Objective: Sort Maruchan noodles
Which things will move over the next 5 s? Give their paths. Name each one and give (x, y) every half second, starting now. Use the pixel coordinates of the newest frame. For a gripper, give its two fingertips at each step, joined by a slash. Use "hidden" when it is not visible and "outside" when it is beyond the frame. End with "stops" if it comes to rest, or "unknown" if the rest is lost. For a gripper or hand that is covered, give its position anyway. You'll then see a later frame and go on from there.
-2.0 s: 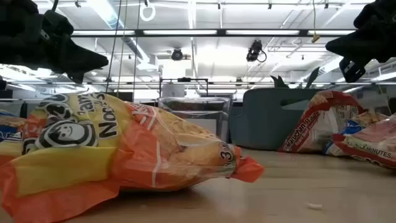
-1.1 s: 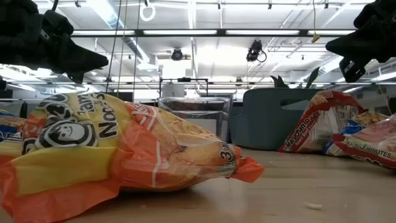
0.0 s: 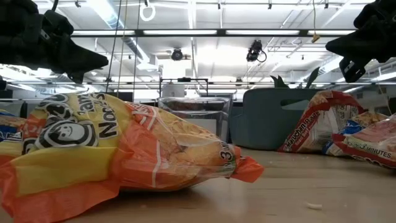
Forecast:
blue ramen packet: (4, 127) (4, 127) (4, 127) (4, 127) (4, 127) (4, 127) (4, 128) (18, 124) (86, 102) (155, 80) (195, 76)
robot's left gripper: (108, 62)/(106, 60) (108, 62)/(106, 60) (108, 53)/(107, 48) (86, 40)/(83, 34) (27, 75)/(24, 68) (9, 97)/(6, 85) outside outside (27, 63)/(27, 63) (167, 29)/(167, 29) (194, 78)/(194, 78)

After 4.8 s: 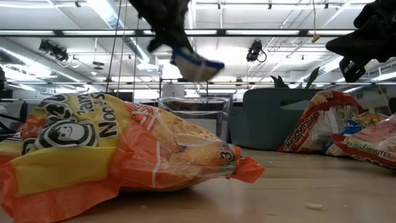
blue ramen packet: (197, 66) (193, 89) (190, 113) (187, 126) stops
blue ramen packet: hidden hidden hidden hidden hidden hidden hidden hidden hidden (59, 80) (164, 48)
robot's left gripper: (192, 55)/(192, 55) (196, 101)/(197, 101) (191, 99)/(195, 95) (157, 66)/(154, 58) (48, 18)/outside outside outside outside outside (31, 9)/(31, 8) (166, 26)/(166, 26)

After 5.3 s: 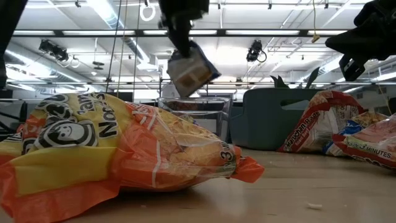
blue ramen packet: (192, 70) (197, 103) (196, 119) (199, 123) stops
red ramen packet: (325, 123) (325, 123) (325, 123) (325, 123) (325, 123) (325, 123) (325, 123) (325, 123) (325, 123) (328, 121) (332, 118)
robot's left gripper: (187, 58)/(187, 58) (192, 94)/(192, 94) (195, 104)/(197, 103) (238, 76)/(242, 69) (251, 62)/(250, 59) (223, 61)/(222, 60) (189, 55)/(186, 53) (168, 17)/(165, 13) (166, 25)/(164, 22) (163, 35)/(160, 32) (159, 41)/(157, 38)
robot's right gripper: (327, 42)/(326, 44) (326, 40)/(325, 41) (326, 39)/(325, 41) (326, 39)/(325, 41) (326, 39)/(325, 41) (326, 37)/(325, 39) (329, 11)/(328, 14) outside (295, 34)/(294, 37) (325, 80)/(313, 80) (330, 100)/(324, 98)

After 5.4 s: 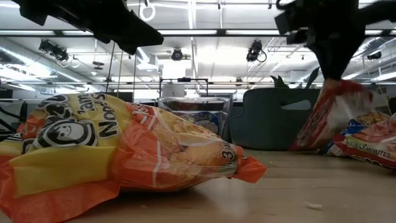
red ramen packet: (335, 116) (288, 53) (266, 73) hidden hidden hidden hidden hidden hidden hidden hidden
red ramen packet: hidden hidden hidden hidden hidden hidden hidden hidden (361, 87) (311, 54) hidden
robot's right gripper: (332, 86)/(331, 86) (289, 25)/(289, 25) (260, 39)/(260, 39) (258, 88)/(258, 88) (290, 76)/(289, 78) (328, 53)/(323, 57) outside outside (377, 73)/(376, 73) (293, 5)/(293, 5) (260, 29)/(260, 30)

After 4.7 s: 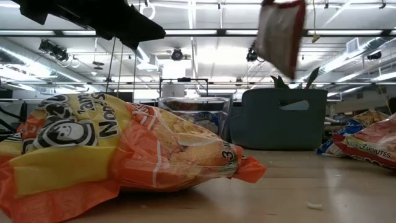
red ramen packet: (376, 143) (376, 143) (376, 143) (376, 143) (376, 143) (376, 142) (376, 142) (374, 134) (330, 101) (274, 70) (273, 94)
robot's left gripper: (165, 34)/(162, 31) (164, 35)/(162, 32) (163, 38)/(160, 35) (163, 38)/(160, 35) (163, 39)/(160, 36) (168, 23)/(166, 20) (180, 18)/(179, 16) (181, 26)/(180, 24) (176, 28)/(174, 24) (168, 26)/(165, 21) (169, 31)/(166, 27)
robot's right gripper: (268, 6)/(268, 6) (261, 44)/(261, 44) (259, 87)/(259, 87) (261, 91)/(261, 92) (275, 59)/(272, 66) (356, 61)/(350, 71) outside outside (325, 42)/(324, 42) (272, 45)/(272, 45) (275, 81)/(275, 82)

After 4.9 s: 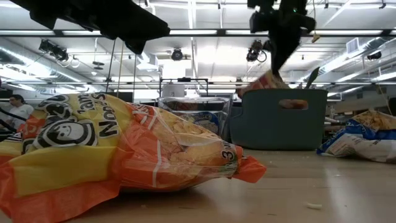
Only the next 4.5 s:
red ramen packet: hidden hidden hidden hidden hidden hidden hidden (347, 60) (273, 53) (256, 68)
robot's left gripper: (169, 31)/(166, 27) (170, 33)/(168, 30) (169, 37)/(167, 34) (170, 36)/(167, 33) (178, 25)/(176, 24) (181, 38)/(180, 36) (179, 37)/(178, 35) (174, 34)/(172, 31) (174, 34)/(172, 31) (173, 37)/(171, 35)
robot's right gripper: (273, 73)/(273, 73) (281, 107)/(281, 107) (284, 72)/(283, 75) (363, 51)/(359, 58) outside outside outside (324, 21)/(324, 21) (261, 23)/(262, 23) (258, 74)/(258, 74)

